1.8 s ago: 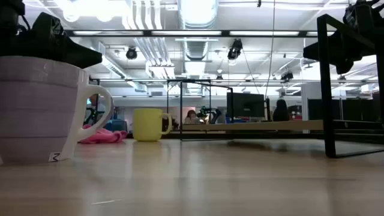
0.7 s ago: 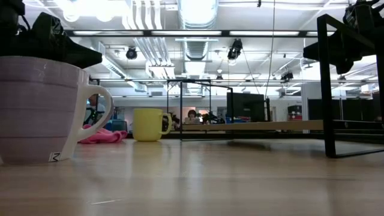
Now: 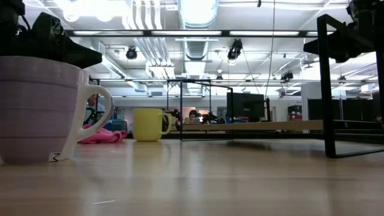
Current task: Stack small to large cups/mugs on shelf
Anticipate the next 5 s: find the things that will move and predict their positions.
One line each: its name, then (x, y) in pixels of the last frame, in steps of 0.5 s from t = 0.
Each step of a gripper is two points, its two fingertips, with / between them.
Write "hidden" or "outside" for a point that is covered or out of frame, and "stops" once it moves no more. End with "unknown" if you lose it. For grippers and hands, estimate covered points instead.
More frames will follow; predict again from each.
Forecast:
robot's left gripper: (101, 62)/(101, 59) (101, 62)/(101, 59) (102, 55)/(101, 52) (107, 6)/(106, 2) outside outside outside outside outside outside outside
robot's right gripper: (304, 49)/(304, 50) (304, 46)/(303, 51) (305, 4)/(303, 11) outside outside outside outside outside outside outside outside

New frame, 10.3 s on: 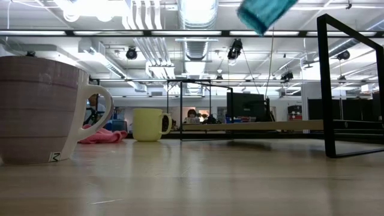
teal faceted tumbler: (273, 0) (299, 26) (307, 34) (317, 47) (330, 62) (329, 67) (323, 69) (317, 70) (316, 70) (310, 70) (310, 70)
robot's right gripper: outside (328, 14)/(328, 14) (332, 26)/(332, 26) (333, 39)/(333, 39) (346, 49)/(346, 49) (340, 56)/(340, 56) (335, 60)/(335, 60) (323, 59)/(325, 60) (313, 51)/(318, 54) (295, 10)/(299, 14) outside

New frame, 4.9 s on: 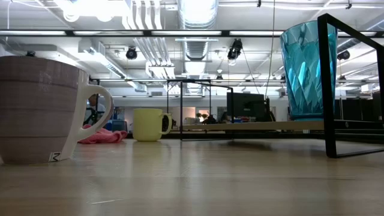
lilac mug with white handle: (44, 109) (44, 109) (44, 109) (44, 109) (44, 109) (44, 109) (45, 109) (59, 101) (92, 81) (145, 61) (191, 56)
robot's left gripper: outside outside outside (89, 41)/(85, 36) (72, 63)/(66, 57) (72, 81)/(65, 77) (79, 93)/(73, 89) (79, 103)/(76, 101) (95, 88)/(95, 88) (159, 59)/(159, 59) (192, 57)/(192, 57)

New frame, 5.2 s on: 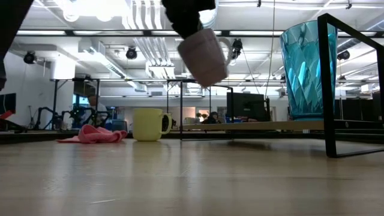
lilac mug with white handle: (205, 57) (231, 70) (238, 86) (241, 87) (243, 86) (244, 85) (247, 80) (249, 75) (249, 75) (247, 76) (245, 77)
robot's left gripper: (207, 54)/(207, 54) (233, 64)/(233, 64) (240, 77)/(240, 77) (239, 80)/(239, 80) (241, 78)/(241, 78) (241, 78)/(241, 78) (242, 76)/(242, 76) (245, 69)/(245, 69) (244, 71)/(244, 71) stops
robot's right gripper: outside outside outside outside/(279, 2) (275, 16)/(276, 19) (269, 40)/(269, 42) (276, 48)/(275, 51) (278, 64)/(277, 66) (276, 60)/(274, 63) (269, 69)/(268, 72) (266, 67)/(266, 69)

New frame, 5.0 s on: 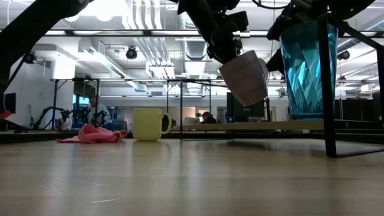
lilac mug with white handle: (245, 77) (245, 79) (243, 84) (242, 86) (244, 92) (247, 95) (251, 94) (252, 95) stops
robot's left gripper: (243, 72)/(243, 72) (243, 72)/(243, 72) (243, 75)/(243, 75) (242, 78)/(242, 77) (242, 86)/(242, 86) (244, 86)/(244, 86) (248, 87)/(248, 87) stops
robot's right gripper: (266, 67)/(266, 69) (267, 69)/(267, 72) (267, 75)/(266, 78) (266, 79)/(266, 81) (267, 86)/(267, 88) (269, 90)/(269, 92) (274, 96)/(273, 98) (273, 99)/(272, 101) (276, 98)/(276, 100) (274, 90)/(273, 94) (270, 84)/(269, 88)

